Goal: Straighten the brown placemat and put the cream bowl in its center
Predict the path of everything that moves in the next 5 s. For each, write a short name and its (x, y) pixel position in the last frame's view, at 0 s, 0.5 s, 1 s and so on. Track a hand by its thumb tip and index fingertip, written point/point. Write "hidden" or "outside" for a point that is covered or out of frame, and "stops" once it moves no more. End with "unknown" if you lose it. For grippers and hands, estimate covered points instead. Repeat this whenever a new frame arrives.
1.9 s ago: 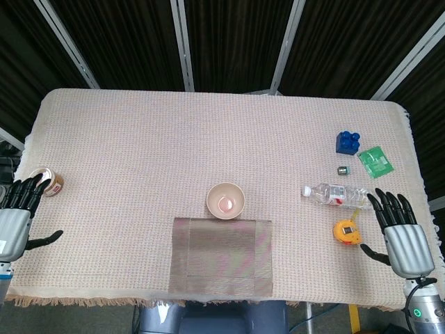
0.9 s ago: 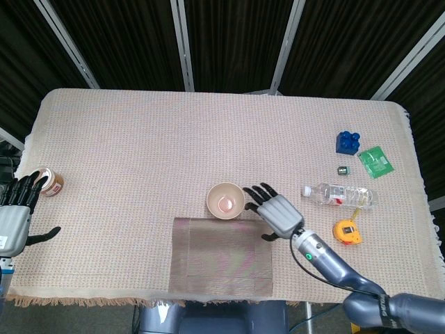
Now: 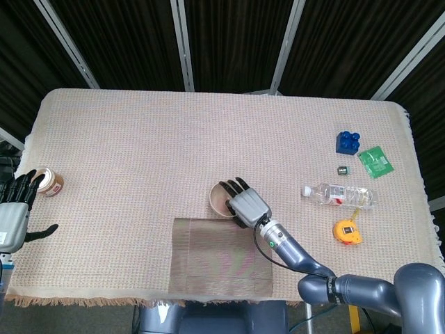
cream bowl: (228, 199) (258, 167) (308, 156) (307, 164) stops
left robot hand: (57, 226)/(44, 175) (57, 226)/(44, 175) (60, 228)/(47, 177) (60, 230)/(49, 179) (71, 235)/(65, 184) (124, 275)/(136, 248) (144, 290)/(157, 271) (160, 297)/(174, 283) (169, 296)/(182, 284) (173, 291)/(182, 284) (176, 281)/(183, 273)
right robot hand: (234, 219)/(229, 207) (261, 188)/(260, 178) (309, 177)/(308, 167) (311, 190)/(302, 153) (335, 196)/(330, 147) (370, 235)/(382, 182) (369, 239)/(382, 188) stops

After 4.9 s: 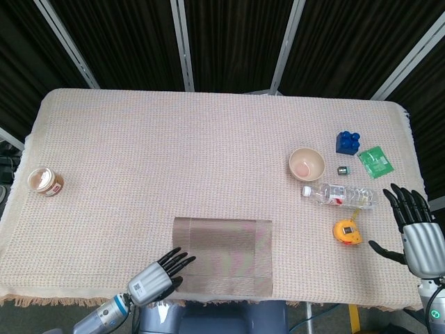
brown placemat: (222, 256) (222, 255) (213, 230) (208, 219) (208, 219) (208, 219) (208, 219) (208, 219) (208, 221) (218, 224) (234, 219)
left robot hand: (175, 288)/(181, 281) (183, 252)/(193, 239) (158, 198)/(164, 184) (133, 180)/(131, 138) (99, 204)/(88, 156) (76, 219)/(62, 168) (75, 222)/(62, 171) (76, 223)/(64, 171) stops
right robot hand: (370, 242)/(384, 190) (369, 240)/(383, 188) (369, 239)/(382, 187) (366, 240)/(378, 189) (325, 262)/(320, 227) (291, 275)/(276, 252) (275, 272)/(261, 254) (268, 267)/(258, 253) (268, 265)/(262, 257) (281, 254)/(276, 247) (295, 225)/(290, 215)

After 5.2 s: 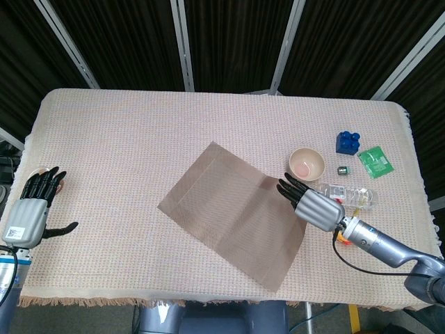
brown placemat: (239, 215) (242, 213) (242, 213) (242, 213) (242, 213) (242, 213) (245, 214) (248, 214) (243, 217) (230, 224) (217, 232)
left robot hand: (77, 223)/(66, 172) (76, 223)/(65, 172) (107, 222)/(110, 182) (140, 219)/(149, 193) (158, 214)/(167, 193) (163, 213)/(172, 196) (170, 209)/(178, 197) (174, 210)/(179, 202) (168, 218)/(173, 209) (156, 240)/(161, 232) (148, 264)/(152, 257)
right robot hand: (298, 213)/(292, 203) (307, 200)/(285, 177) (343, 222)/(342, 179) (357, 240)/(369, 188) (357, 241)/(368, 189) (357, 240)/(369, 188) (357, 241)/(369, 189) (357, 242)/(369, 189) (356, 244)/(369, 190) (354, 245)/(366, 192) (353, 246)/(364, 193)

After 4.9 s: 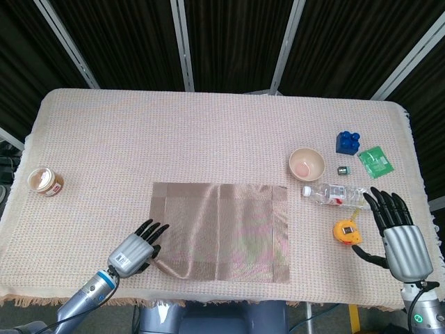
cream bowl: (307, 164) (307, 164) (307, 164) (307, 164) (307, 164) (307, 164) (305, 164) (294, 164) (265, 183) (232, 211) (211, 216)
left robot hand: (149, 264)/(153, 257) (146, 267)/(150, 260) (132, 270)/(153, 228) (101, 230)/(99, 180) (74, 212)/(60, 161) (72, 209)/(58, 159) (73, 209)/(60, 159) (74, 210)/(60, 159) (75, 212)/(62, 160) stops
right robot hand: (353, 246)/(364, 193) (353, 246)/(365, 193) (353, 246)/(364, 193) (353, 243)/(360, 190) (325, 218)/(321, 182) (298, 188)/(298, 168) (296, 183)/(296, 172) (291, 178)/(291, 172) (274, 196)/(272, 190) (246, 223)/(243, 218) (223, 227)/(220, 222)

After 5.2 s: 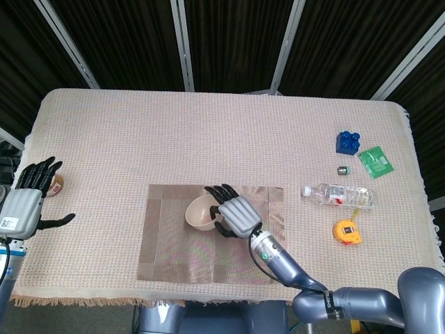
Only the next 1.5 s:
cream bowl: (205, 212) (211, 219) (214, 225) (214, 223)
left robot hand: (74, 215)/(61, 162) (76, 216)/(65, 164) (75, 217)/(62, 165) (70, 221)/(55, 170)
right robot hand: (216, 223)/(213, 218) (228, 237)/(219, 222) (266, 246)/(242, 206) (326, 237)/(314, 194)

